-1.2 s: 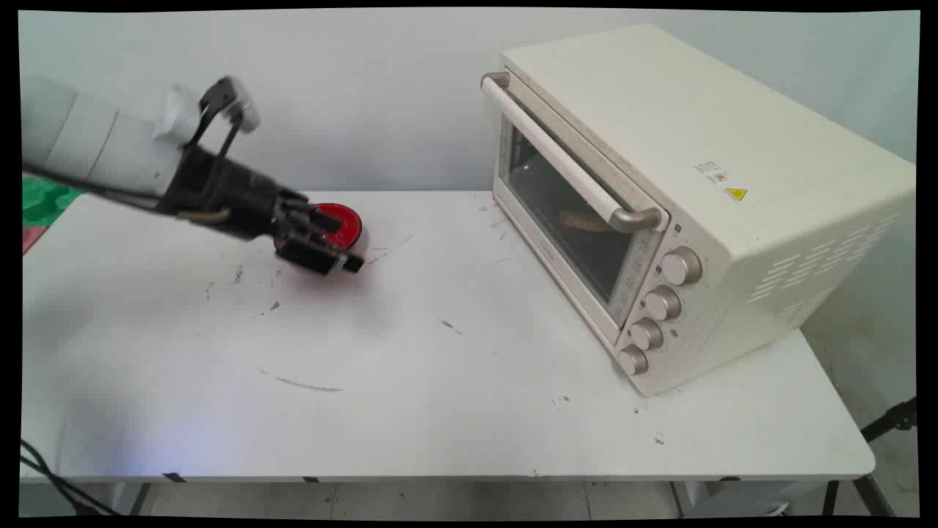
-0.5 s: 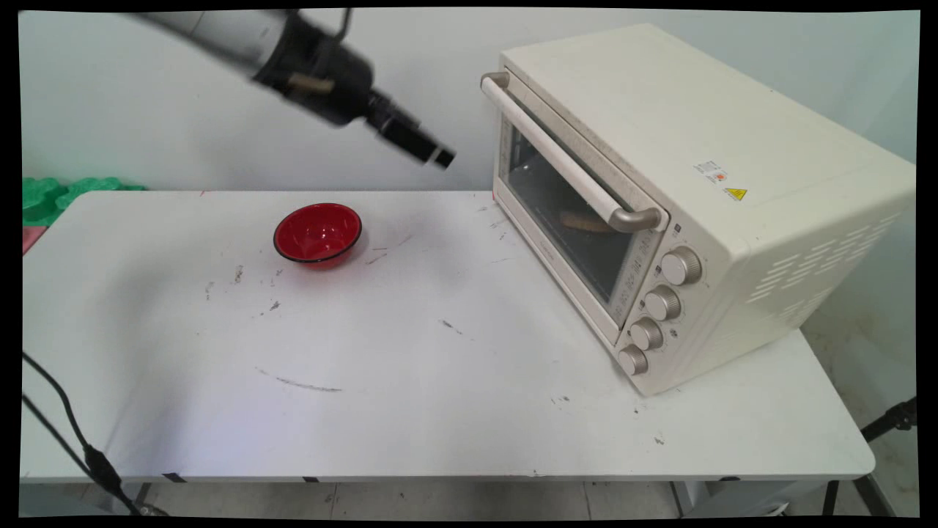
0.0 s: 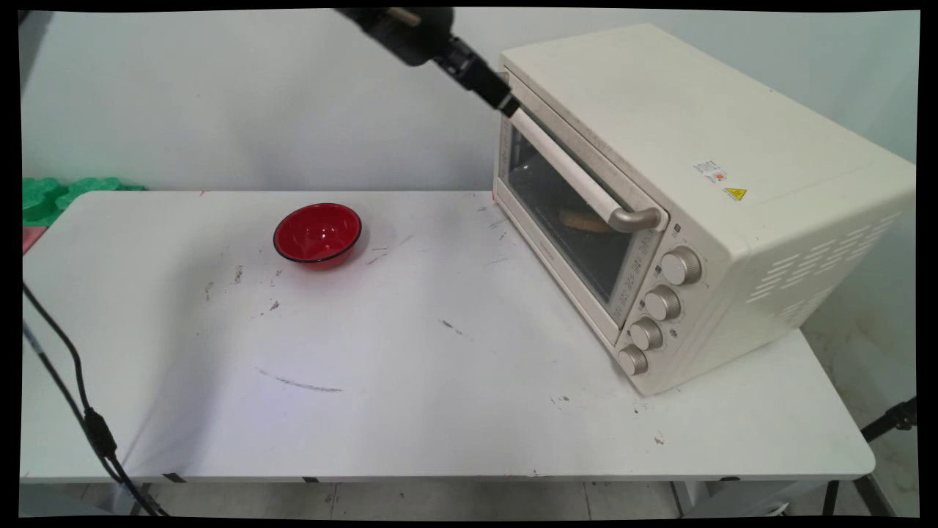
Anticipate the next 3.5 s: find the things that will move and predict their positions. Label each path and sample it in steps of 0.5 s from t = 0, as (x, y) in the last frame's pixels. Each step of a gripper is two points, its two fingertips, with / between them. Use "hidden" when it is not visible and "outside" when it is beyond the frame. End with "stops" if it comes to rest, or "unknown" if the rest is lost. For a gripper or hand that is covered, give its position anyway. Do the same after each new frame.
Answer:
cream oven door with glass window and handle: (569, 202) (569, 202) (568, 202) (567, 202) (555, 207) (538, 217) (519, 231) (500, 246)
black robot gripper: (513, 110)/(500, 100) (540, 109)/(517, 90) (542, 116)/(525, 101) (544, 124)/(533, 114) (525, 143)/(517, 133) (499, 168)/(492, 158) (471, 197)/(464, 186) (442, 224)/(436, 214)

